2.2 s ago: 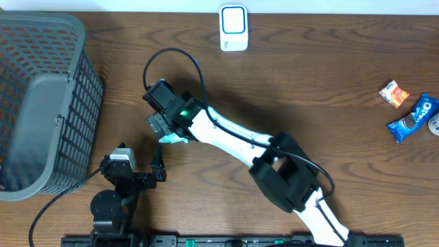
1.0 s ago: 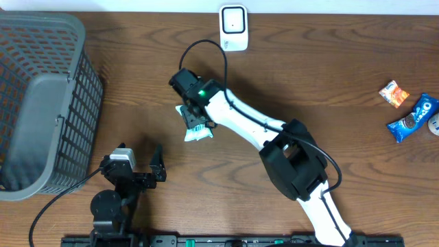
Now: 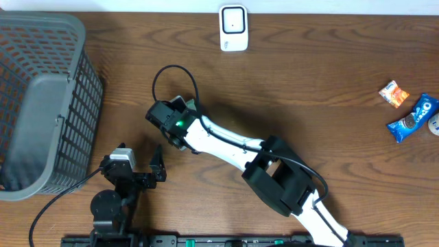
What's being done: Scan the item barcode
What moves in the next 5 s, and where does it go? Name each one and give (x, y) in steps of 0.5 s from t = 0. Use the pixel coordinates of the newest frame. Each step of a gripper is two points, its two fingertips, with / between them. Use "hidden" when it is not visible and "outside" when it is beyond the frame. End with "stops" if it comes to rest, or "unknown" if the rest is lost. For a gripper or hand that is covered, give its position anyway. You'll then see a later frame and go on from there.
light teal packet: (187, 121) (202, 133) (217, 131) (230, 125) (238, 123) (239, 122) (233, 123) (225, 126) (221, 128) (223, 130) (232, 122)
right gripper: (178, 146)/(192, 150) (200, 145)/(209, 145) (217, 138)/(223, 138) (230, 130)/(233, 133) (242, 126)/(246, 129) (245, 119)/(254, 125) (231, 121)/(238, 125) (222, 125)/(226, 128) (221, 128)/(225, 131) (226, 130)/(230, 134) (237, 125)/(241, 128)

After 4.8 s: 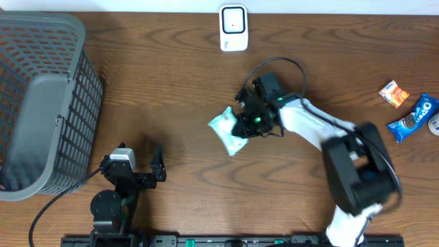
light teal packet: (228, 131) (233, 118) (228, 133) (229, 119) (248, 57) (252, 47) (257, 36) (261, 26) hidden hidden hidden
right gripper: (232, 132)/(237, 135) (241, 121)/(245, 125) (237, 137)/(241, 140) (237, 123)/(241, 126) (252, 63)/(257, 67) (253, 52)/(258, 54) (254, 40)/(260, 41) (255, 29)/(261, 27) (310, 14)/(318, 14) outside outside

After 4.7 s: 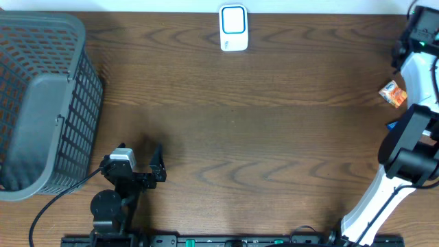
right gripper: outside (412, 74)/(418, 75) (407, 45)/(423, 44) (360, 54)/(365, 71) (354, 72)/(369, 90) (378, 93)/(414, 114) (378, 112)/(421, 133) (364, 127)/(407, 139) (342, 132)/(381, 143) (338, 134)/(377, 145) (338, 134)/(377, 145)

